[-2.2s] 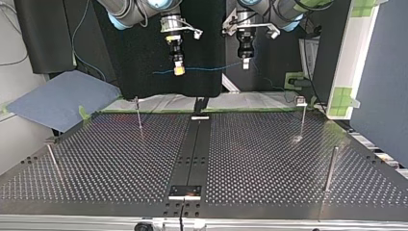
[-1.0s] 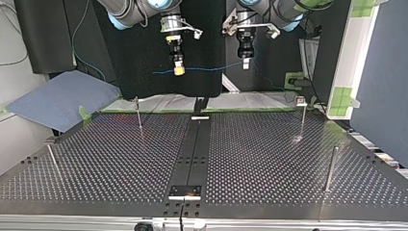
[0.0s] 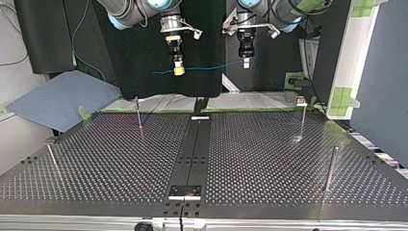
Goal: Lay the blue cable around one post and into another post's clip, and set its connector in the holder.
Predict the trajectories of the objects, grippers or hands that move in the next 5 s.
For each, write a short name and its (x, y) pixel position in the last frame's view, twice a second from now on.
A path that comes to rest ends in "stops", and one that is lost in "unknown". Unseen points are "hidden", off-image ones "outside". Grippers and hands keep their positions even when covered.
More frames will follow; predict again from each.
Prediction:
blue cable: (231, 64) (232, 63) (233, 62) (233, 62) (235, 67) (237, 73) (241, 80) (247, 90) (256, 98) (264, 107) (273, 118)
robot's left gripper: (246, 66) (246, 66) (246, 66) (244, 66) (246, 69) (255, 78) (272, 84) (293, 93) (303, 98) (319, 109) (334, 125)
robot's right gripper: (179, 70) (179, 70) (180, 63) (180, 62) (180, 68) (178, 76) (181, 83) (186, 93) (192, 103) (198, 112) (200, 120)

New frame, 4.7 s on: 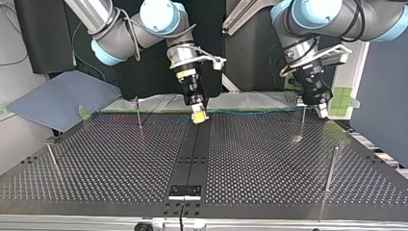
blue cable: (268, 111) (276, 123) (285, 135) (294, 145) (300, 154) (304, 161) (299, 160) (294, 160) (290, 159) (286, 158) (283, 157)
robot's left gripper: (324, 115) (343, 133) (363, 143) (381, 157) outside (391, 176) (374, 172) (358, 168) (348, 163) (342, 162) (342, 162)
robot's right gripper: (199, 115) (201, 124) (201, 132) (200, 144) (205, 146) (214, 152) (212, 153) (206, 151) (201, 143) (197, 140) (195, 138)

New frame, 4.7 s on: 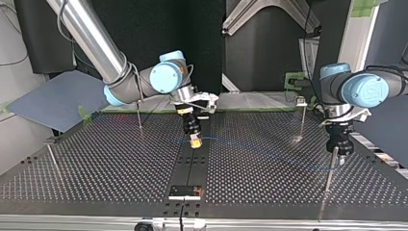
blue cable: (284, 158) (281, 156) (278, 155) (275, 152) (268, 148) (260, 145) (254, 144) (249, 141) (245, 132) (241, 132) (241, 128)
robot's left gripper: (342, 162) (341, 162) (335, 158) (336, 156) (341, 160) (330, 158) (330, 162) stops
robot's right gripper: (196, 140) (194, 138) (192, 134) (183, 127) (167, 121) (143, 115) (125, 105) (119, 91) (113, 75) (106, 75) (105, 77)

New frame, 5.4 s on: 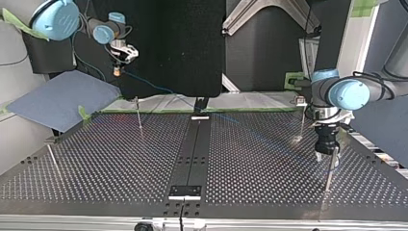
robot's left gripper: (328, 162) (324, 158) (313, 149) (323, 149) (329, 147) (327, 142) (331, 129) (360, 142) (404, 158) outside (396, 173)
robot's right gripper: (118, 71) (125, 72) (126, 73) (128, 73) (129, 73) stops

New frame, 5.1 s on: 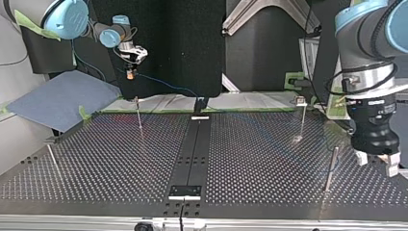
robot's left gripper: (380, 167) (348, 150) (344, 137) (338, 131) (339, 122) (348, 130) (352, 135) (357, 130) (361, 126) stops

